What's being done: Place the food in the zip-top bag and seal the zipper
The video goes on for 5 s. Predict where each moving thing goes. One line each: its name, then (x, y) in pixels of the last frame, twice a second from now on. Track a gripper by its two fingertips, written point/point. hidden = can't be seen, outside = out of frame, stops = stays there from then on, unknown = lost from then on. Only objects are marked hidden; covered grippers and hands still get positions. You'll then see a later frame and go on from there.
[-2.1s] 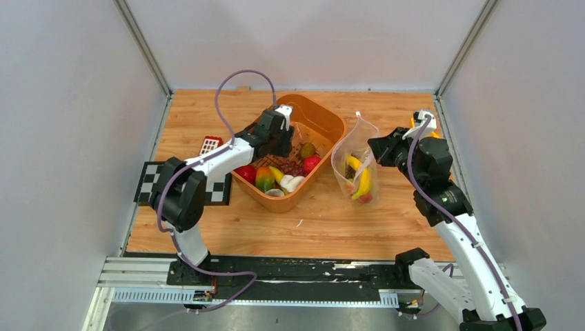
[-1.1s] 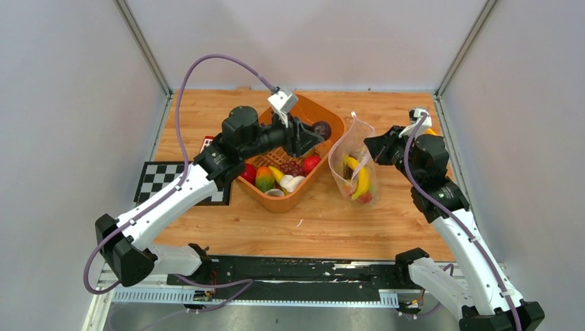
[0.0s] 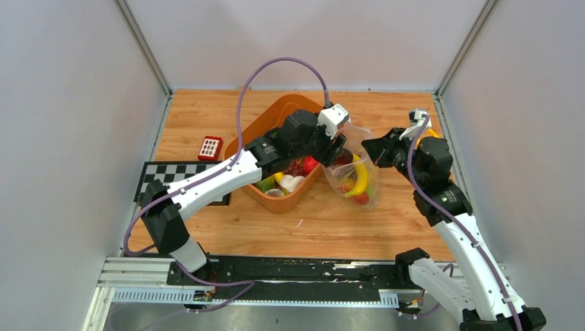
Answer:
dark purple round fruit: (344, 157) hidden (347, 174) hidden hidden (346, 178) (346, 178) (344, 178) (349, 175) (357, 171) (356, 171)
robot's left gripper: (329, 140)/(342, 152) (322, 136)/(341, 154) (297, 132)/(320, 148) (275, 132)/(298, 139) (289, 135)/(306, 146) (266, 130)/(288, 139) (264, 169)/(283, 177) (280, 172)/(295, 180) (289, 170)/(305, 177) (309, 139)/(328, 145) (303, 152)/(322, 159)
robot's right gripper: (364, 141)/(364, 141) (365, 141)/(365, 141) (366, 140)/(366, 140) (361, 143)/(361, 143) (362, 143)/(363, 143) (362, 142)/(363, 142) (362, 142)/(363, 142) (360, 142)/(361, 142) (376, 137)/(377, 137) stops

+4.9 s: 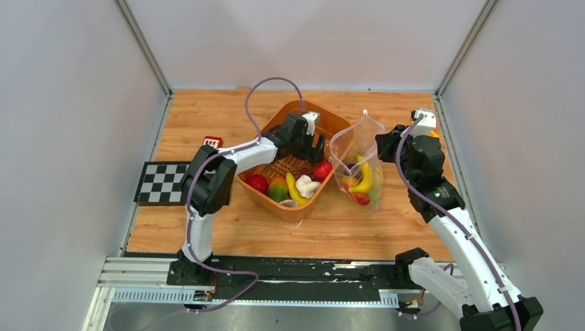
dark purple round fruit: (356, 171) (354, 171) (353, 172) (348, 175) (347, 178) hidden hidden hidden hidden hidden hidden
brown kiwi: (315, 155) hidden hidden (312, 125) (339, 143) (348, 172) (348, 183) stops
robot's left gripper: (305, 153)/(323, 159) (309, 153)/(323, 158) (305, 150)/(316, 154) (299, 126)/(311, 131) (333, 145)/(341, 157) (337, 143)/(352, 162) (321, 137)/(340, 157) (276, 132)/(299, 144) (266, 147)/(287, 157) (265, 155)/(285, 165) (276, 156)/(282, 159)
robot's right gripper: (378, 136)/(379, 136) (375, 136)/(375, 136) (375, 137)/(375, 137) (368, 142)/(369, 142) stops

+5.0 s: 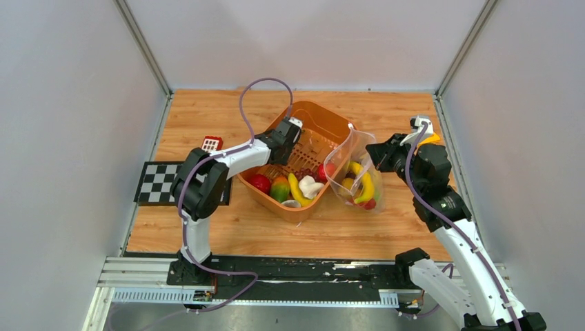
clear zip-top bag: (355, 169) (355, 169) (355, 169) (355, 169) (355, 170) (357, 170) (360, 170) (361, 171) (363, 167) (369, 168) (372, 169)
brown kiwi: (348, 185) (348, 185) (348, 185) (348, 185) (348, 185) (350, 188) (355, 189) (357, 189) (357, 187) (362, 186) (368, 186)
long green pepper: hidden (296, 133) (299, 118) (316, 122) (344, 131) (350, 171) (347, 175) (349, 176) (357, 169) (370, 166) (366, 169)
robot's left gripper: (276, 156)/(282, 159) (282, 151)/(288, 153) (284, 137)/(290, 139) (299, 144)/(303, 148) (338, 149)/(341, 154) (346, 153)/(354, 163) (329, 142)/(343, 156) (323, 155)/(337, 168) (340, 155)/(340, 155) (309, 147)/(328, 161) (320, 171)/(330, 189)
robot's right gripper: (368, 146)/(368, 146) (368, 145)/(369, 145) (369, 145)/(369, 145) (368, 145)/(368, 146) (367, 146)/(367, 146) (369, 145)/(369, 145) (376, 143)/(377, 144) (376, 144)/(377, 144) (378, 143)/(378, 143) (394, 141)/(395, 141) (390, 142)/(391, 142)

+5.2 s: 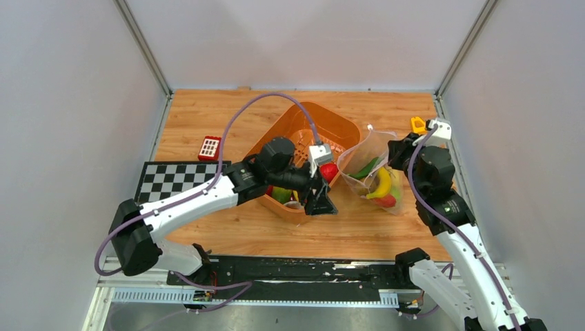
clear zip-top bag: (373, 169) (373, 169) (372, 171) (369, 173) (368, 172) (370, 172) (368, 172) (364, 171) (340, 162) (322, 165) (320, 170)
orange plastic basket: (301, 162) (296, 155) (275, 131) stops
brown kiwi: (370, 186) (370, 186) (370, 186) (366, 185) (362, 184) (361, 184) (360, 183) (356, 182) (335, 173) (319, 178) (319, 185)
long green pepper: (365, 170) (365, 170) (363, 171) (356, 173) (355, 174) (356, 173) (356, 172) (353, 170) (336, 162) (317, 166) (317, 173)
robot's left gripper: (330, 191)/(337, 210) (333, 189)/(345, 208) (297, 178)/(316, 191) (324, 175)/(340, 189) (342, 180)/(359, 190) (343, 183)/(355, 188) (345, 180)/(357, 185) (348, 180)/(348, 180) (321, 162)/(321, 162) (305, 175)/(305, 175) (303, 182)/(303, 182)
robot's right gripper: (391, 142)/(391, 142) (391, 142)/(392, 142) (387, 143)/(388, 143) (378, 143)/(378, 143) (369, 142)/(369, 142) (367, 141)/(367, 142) (365, 142)/(365, 143) (358, 143)/(362, 144) (369, 116)/(386, 110) (369, 131)/(381, 113) (363, 149)/(370, 126)

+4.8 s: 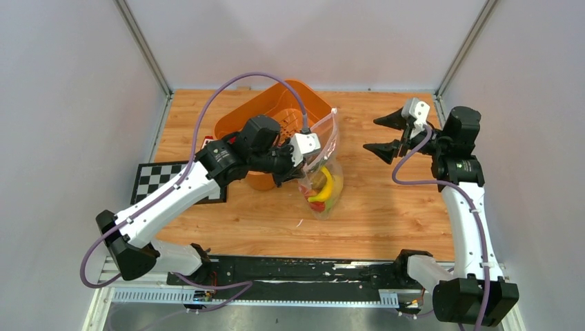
clear zip-top bag: (322, 166) (319, 175) (320, 200) (322, 199) (320, 198) (319, 198) (318, 197) (322, 192) (326, 188) stops
brown kiwi: (319, 180) (318, 191) (316, 217) (312, 215) (309, 213) (308, 213) (307, 212) (309, 203) (311, 197) stops
long green pepper: (317, 167) (316, 181) (315, 200) (319, 197) (317, 199) (316, 199) (314, 199) (323, 192) (328, 187) stops
robot's left gripper: (305, 176)/(305, 176) (302, 191)/(302, 191) (314, 193)/(314, 193) (305, 191)/(305, 191) (301, 191)/(301, 191) (297, 190)/(297, 190) (298, 189)/(298, 189) (285, 176)/(285, 176) (288, 137)/(298, 167) (349, 118)/(354, 150) (372, 144)/(373, 162)
robot's right gripper: (364, 144)/(373, 121) (360, 156)/(365, 132) (358, 158)/(360, 134) (357, 169)/(357, 144) (354, 172)/(354, 156) (354, 169)/(354, 161) (353, 168)/(353, 168) (363, 159)/(363, 159) stops

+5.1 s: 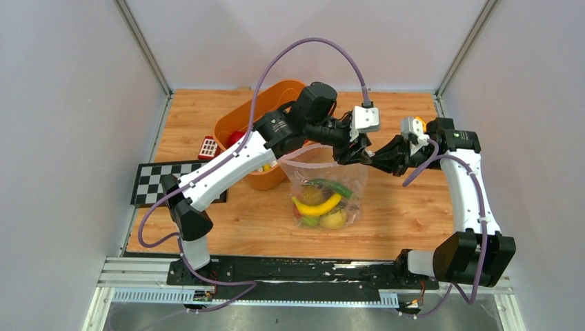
robot's left gripper: (371, 146)/(372, 162) (372, 149)/(373, 161) (370, 157)/(370, 159) (372, 155)/(372, 159) (370, 156)/(370, 156) (363, 156)/(363, 156) (346, 156)/(346, 156) (327, 153)/(327, 153) (335, 155)/(335, 155) (336, 157)/(336, 157) (329, 156)/(329, 156)
robot's right gripper: (361, 160)/(361, 160) (361, 160)/(361, 160) (361, 160)/(361, 160) (361, 160)/(361, 160) (361, 160)/(361, 160) (361, 161)/(361, 160) (361, 161)/(361, 160) (362, 160)/(362, 158) (351, 164)/(358, 140) (342, 153)/(342, 150) (344, 153)/(345, 152)

